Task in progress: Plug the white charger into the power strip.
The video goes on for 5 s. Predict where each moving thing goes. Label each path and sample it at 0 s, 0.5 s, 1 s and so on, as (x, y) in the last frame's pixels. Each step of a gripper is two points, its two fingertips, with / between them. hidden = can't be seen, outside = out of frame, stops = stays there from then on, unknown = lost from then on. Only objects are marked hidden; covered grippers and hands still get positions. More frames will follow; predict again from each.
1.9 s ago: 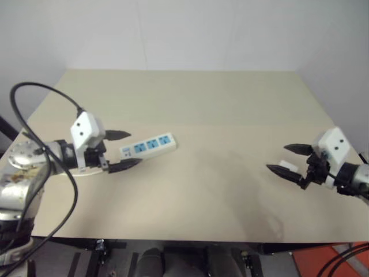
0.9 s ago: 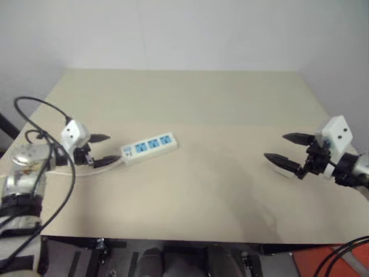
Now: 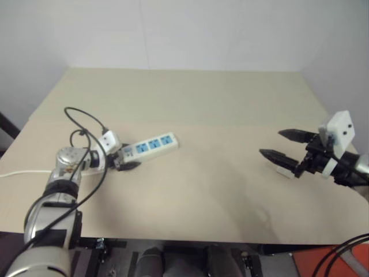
white power strip with blue sockets: (150, 148) (174, 154) (191, 162) (193, 166) (193, 166) (193, 170) (198, 174) (207, 180) (211, 184) stops
left gripper: (131, 145)/(141, 163) (154, 149)/(161, 168) (173, 153)/(176, 174) (182, 155)/(182, 177) (173, 157)/(175, 180) (174, 160)/(178, 182) (179, 163)/(183, 185) (188, 168)/(191, 191) (192, 170)/(195, 194) stops
right gripper: (278, 132)/(259, 150) (279, 131)/(259, 148) (279, 131)/(259, 148) (277, 134)/(257, 150) (278, 132)/(259, 148) (279, 131)/(260, 147) (293, 124)/(272, 138) (296, 139)/(278, 154) (290, 153)/(277, 169) (284, 160)/(275, 174) (279, 161)/(272, 171)

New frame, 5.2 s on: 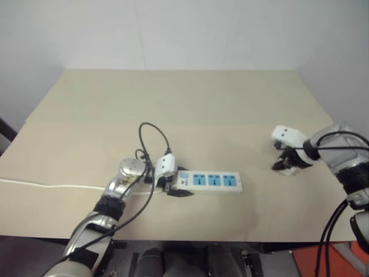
white power strip with blue sockets: (209, 182) (207, 179) (205, 175) (204, 174) (203, 174) (203, 174) (202, 175) (200, 177) (198, 178) (196, 179) (194, 180)
white charger: (286, 167) (244, 149) (205, 147) (195, 159) (188, 160) (188, 160) (188, 160) (186, 163) (185, 165) (185, 167) (184, 168)
left gripper: (190, 171)/(194, 194) (188, 168)/(192, 190) (186, 165)/(191, 187) (185, 164)/(190, 186) (184, 164)/(189, 186) (184, 164)/(189, 186) (183, 164)/(188, 186) (180, 166)/(186, 189) (178, 167)/(183, 190) (176, 168)/(181, 191) (175, 168)/(179, 192)
right gripper: (277, 160)/(271, 168) (236, 141)/(232, 148) (198, 138)/(195, 144) (189, 152)/(186, 159) (182, 153)/(179, 160) (183, 152)/(179, 160) (182, 152)/(179, 161) (180, 155)/(177, 164) (179, 157)/(177, 166) (179, 159)/(177, 169) (179, 161)/(176, 171)

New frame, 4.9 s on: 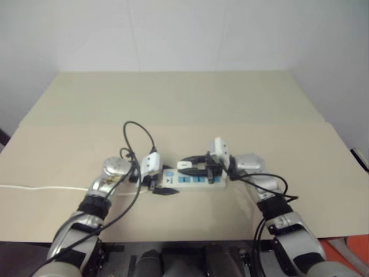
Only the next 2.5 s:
left gripper: (175, 168)/(179, 192) (175, 169)/(180, 192) (175, 170)/(180, 193) (178, 168)/(182, 192) (181, 166)/(184, 191) (180, 162)/(180, 187)
right gripper: (179, 161)/(177, 171) (179, 162)/(177, 171) (180, 162)/(178, 172) (192, 160)/(190, 173) (208, 157)/(205, 175) (222, 155)/(219, 174)

